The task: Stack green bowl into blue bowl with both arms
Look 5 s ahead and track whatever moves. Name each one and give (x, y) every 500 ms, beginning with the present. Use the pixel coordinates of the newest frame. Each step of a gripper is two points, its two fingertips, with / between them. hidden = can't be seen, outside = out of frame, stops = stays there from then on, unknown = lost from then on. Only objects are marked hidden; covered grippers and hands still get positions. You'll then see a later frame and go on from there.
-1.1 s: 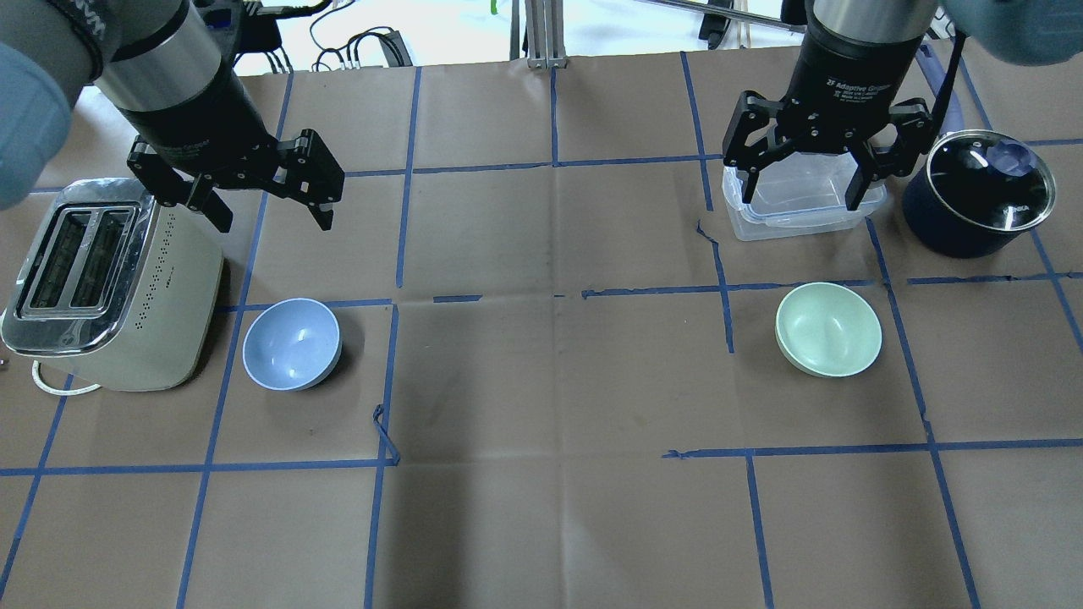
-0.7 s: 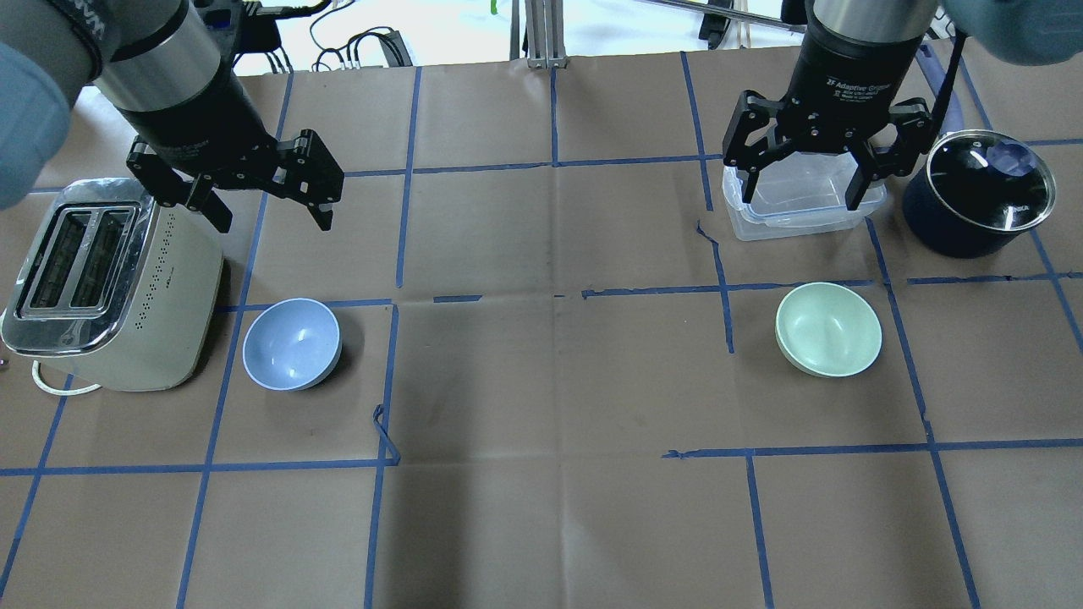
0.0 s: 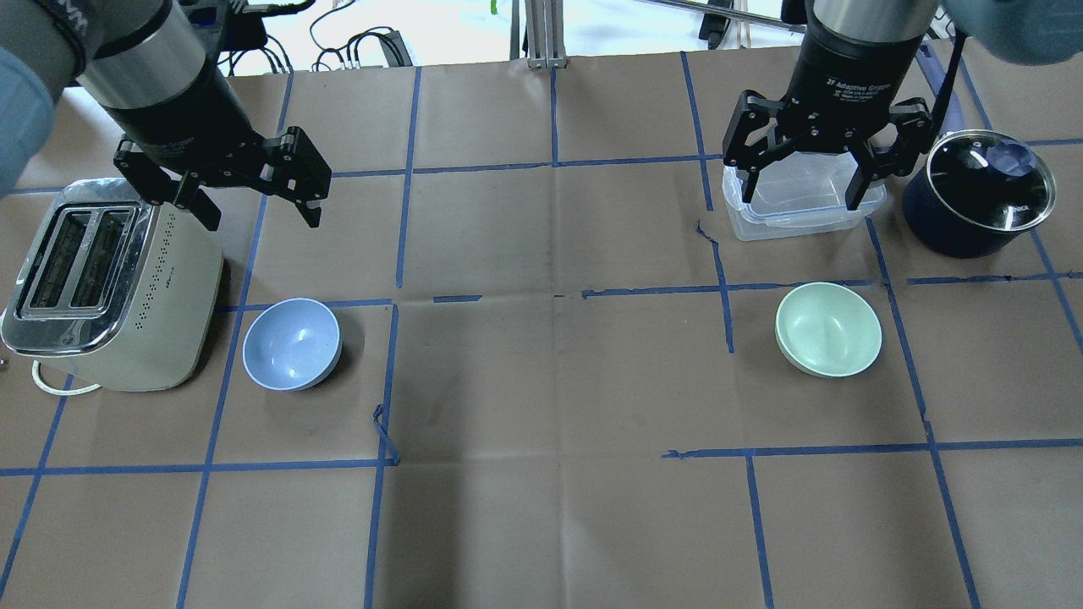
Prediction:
blue bowl: (291, 345) (291, 345) (291, 345) (291, 345) (291, 345) (295, 339) (318, 314) (383, 286) (478, 284) (545, 286) (553, 282)
robot's left gripper: (203, 227)/(293, 220) (225, 244)/(304, 239) (276, 295)/(342, 291) (304, 332)/(365, 329) (323, 340)/(359, 338) (340, 334)/(342, 333) (357, 305)/(360, 305) (447, 276)/(450, 276) (559, 279)/(562, 280) (579, 282)/(594, 283) (542, 269)/(592, 272)
robot's right gripper: (750, 197)/(844, 204) (749, 197)/(844, 204) (749, 197)/(844, 204) (749, 197)/(844, 204) (775, 192)/(869, 197) (897, 205)/(983, 208) (897, 259)/(971, 257) (874, 304)/(941, 303) (848, 346)/(911, 345) (848, 342)/(909, 341) (879, 326)/(886, 325)

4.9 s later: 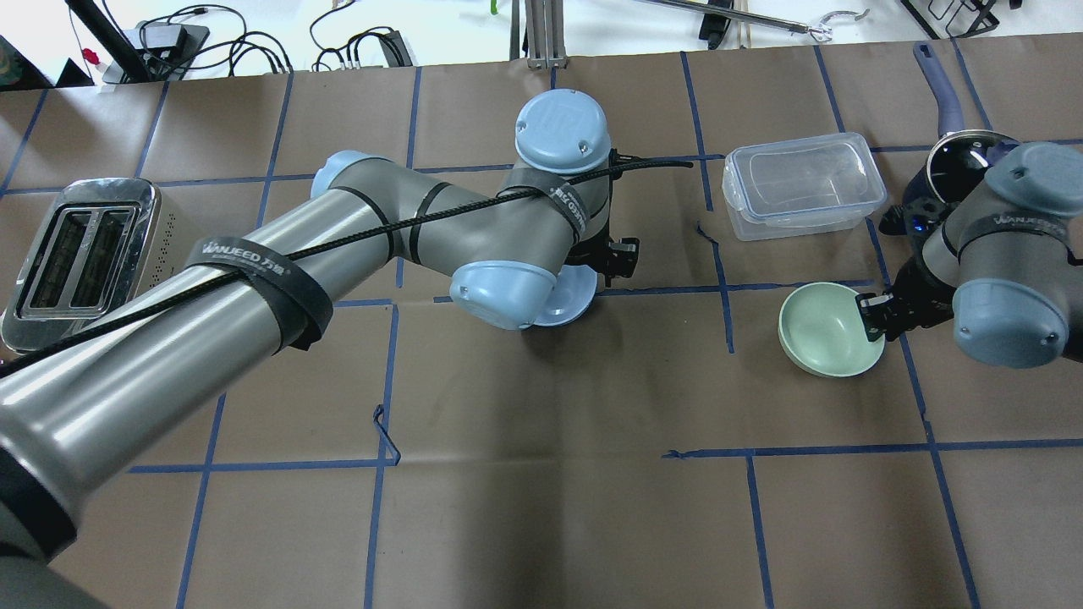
green bowl: (831, 330) (841, 317) (839, 259) (753, 228) (612, 227) (567, 240) (547, 259) (553, 264) (557, 272) stops
robot's left gripper: (556, 274)/(599, 277) (447, 261)/(515, 269) (326, 267)/(406, 268) (304, 270)/(391, 269) (303, 265)/(390, 263) (301, 262)/(388, 260) stops
robot's right gripper: (873, 331)/(887, 331) (893, 302)/(896, 302) (890, 257)/(893, 258) (803, 226)/(806, 227) (662, 230)/(665, 230) (595, 251)/(597, 252) (595, 266)/(597, 266) (594, 257)/(614, 261) (604, 220)/(668, 236) (680, 189)/(761, 197) (773, 187)/(865, 189)

